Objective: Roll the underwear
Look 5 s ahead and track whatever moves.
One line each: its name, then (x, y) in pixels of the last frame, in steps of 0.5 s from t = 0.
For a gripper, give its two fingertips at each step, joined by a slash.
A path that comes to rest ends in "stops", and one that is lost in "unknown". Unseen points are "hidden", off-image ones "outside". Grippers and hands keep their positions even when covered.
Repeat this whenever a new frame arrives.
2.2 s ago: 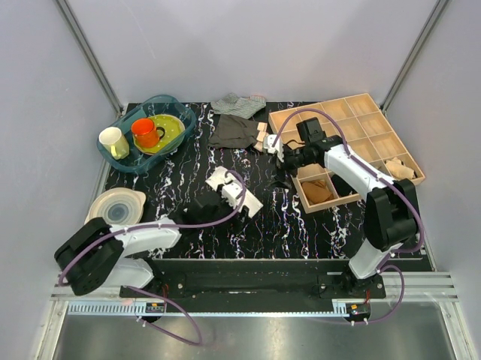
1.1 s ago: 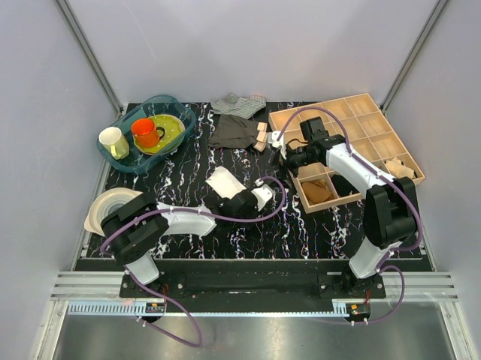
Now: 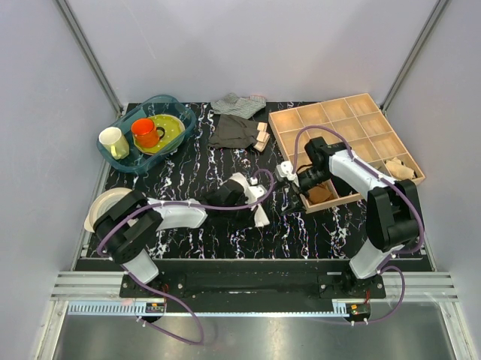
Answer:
white folded underwear: (251, 201) (256, 216) (256, 216) (254, 215) (254, 211) (254, 209) (254, 209) (254, 207) (255, 204) (259, 201) (257, 198)
robot's left gripper: (255, 225)/(255, 225) (256, 239)/(256, 239) (254, 238)/(254, 238) (254, 237)/(254, 237) (237, 213)/(242, 217) (241, 229)/(245, 242) (254, 227)/(256, 242) (257, 228)/(259, 240) (260, 228)/(260, 228) (261, 223)/(261, 223) (258, 220)/(258, 220)
robot's right gripper: (282, 213)/(273, 191) (282, 241)/(272, 224) (269, 248)/(259, 234) (264, 243)/(259, 237) (262, 237)/(262, 237) (263, 229)/(263, 229) (265, 229)/(265, 229) (265, 227)/(265, 227) (268, 226)/(267, 222) (281, 212)/(281, 203) (282, 230)/(273, 214)

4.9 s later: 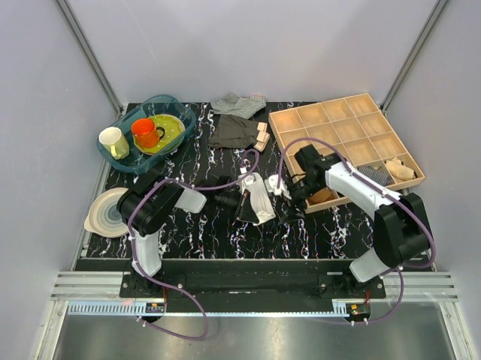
robot's left gripper: (259, 221)/(259, 221) (258, 220)/(258, 220) (258, 220)/(258, 220) (246, 214)/(248, 216) (251, 231)/(253, 241) (258, 226)/(260, 237) (260, 221)/(262, 231) (261, 219)/(261, 220) (264, 217)/(264, 217) (266, 219)/(266, 219) (265, 221)/(265, 221)
robot's right gripper: (282, 222)/(276, 205) (272, 229)/(263, 216) (267, 221)/(262, 214) (267, 222)/(267, 222) (265, 225)/(265, 225) (268, 226)/(268, 225) (269, 225)/(269, 225) (271, 222)/(270, 219) (283, 204)/(282, 197) (282, 225)/(275, 211) (276, 225)/(267, 213)

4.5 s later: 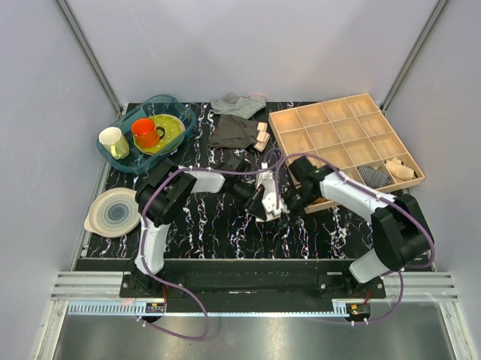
robot's left gripper: (266, 219)/(266, 219) (265, 221)/(265, 221) (263, 220)/(264, 221) (247, 213)/(249, 217) (258, 223)/(260, 233) (265, 219)/(267, 229) (269, 220)/(271, 232) (268, 220)/(270, 232) (269, 224)/(270, 224) (268, 219)/(268, 219) (269, 218)/(269, 218)
robot's right gripper: (280, 227)/(273, 213) (275, 225)/(267, 212) (271, 221)/(269, 218) (273, 226)/(273, 225) (276, 224)/(276, 224) (279, 226)/(279, 225) (279, 226)/(279, 225) (279, 226)/(279, 225) (282, 221)/(281, 216) (292, 215)/(290, 203) (282, 230)/(274, 214)

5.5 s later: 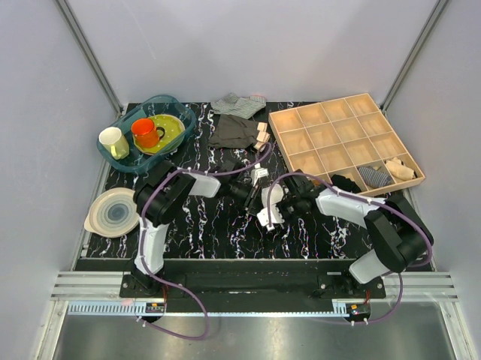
white folded underwear: (273, 204) (275, 212) (279, 216) (282, 216) (284, 216) (286, 217) (291, 222) (293, 225) (292, 229) (289, 228) (286, 227)
robot's left gripper: (266, 217)/(267, 218) (251, 214)/(254, 221) (272, 224)/(273, 235) (277, 221)/(277, 232) (278, 224)/(279, 224) (272, 227)/(272, 227) (281, 235)/(281, 235) (283, 236)/(283, 236) (284, 241)/(284, 241) stops
robot's right gripper: (277, 218)/(276, 216) (278, 226)/(278, 225) (284, 225)/(283, 224) (285, 226)/(284, 225) (288, 225)/(287, 218) (302, 207)/(303, 198) (312, 207)/(314, 198) (322, 198)/(326, 190) (316, 231)/(314, 218) (294, 249)/(288, 235) (290, 242)/(288, 237)

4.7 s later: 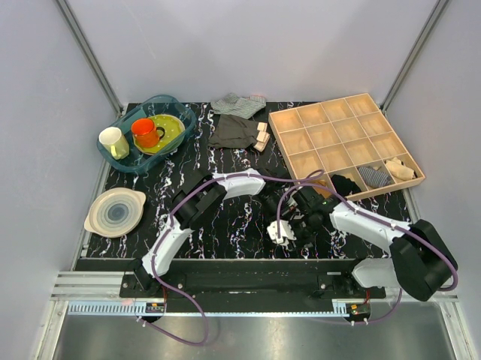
white folded underwear: (288, 227) (285, 227) (285, 227) (284, 227) (283, 227) (273, 219) (269, 215) (274, 220) (281, 221) stops
robot's left gripper: (284, 242)/(284, 242) (276, 231)/(278, 233) (274, 215)/(277, 217) (280, 220)/(281, 221) (271, 220)/(271, 220) (248, 212)/(249, 212) (237, 201)/(240, 206) (256, 226)/(257, 234) (265, 220)/(266, 232) (261, 212)/(266, 238) (252, 209)/(260, 233)
robot's right gripper: (293, 249)/(288, 238) (289, 241)/(288, 237) (290, 241)/(288, 237) (290, 241)/(288, 237) (289, 238)/(287, 235) (274, 221)/(273, 218) (270, 220)/(268, 218) (277, 227)/(276, 224) (285, 227)/(284, 225) stops

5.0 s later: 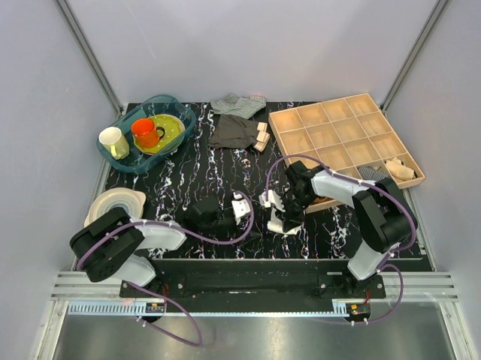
robot's left gripper: (253, 210)/(261, 234) (270, 217)/(269, 243) (282, 220)/(281, 237) (285, 220)/(284, 235) (277, 220)/(278, 238) (273, 214)/(277, 234) (281, 215)/(283, 231) (282, 218)/(283, 231) (283, 223)/(283, 233) (284, 225)/(285, 228) (279, 224)/(280, 226)
robot's right gripper: (284, 230)/(283, 227) (287, 231)/(286, 229) (292, 229)/(291, 227) (293, 229)/(292, 226) (290, 227)/(289, 225) (289, 227)/(288, 224) (289, 228)/(288, 225) (289, 228)/(287, 225) (290, 229)/(288, 226) (292, 234)/(287, 226) (296, 240)/(291, 227)

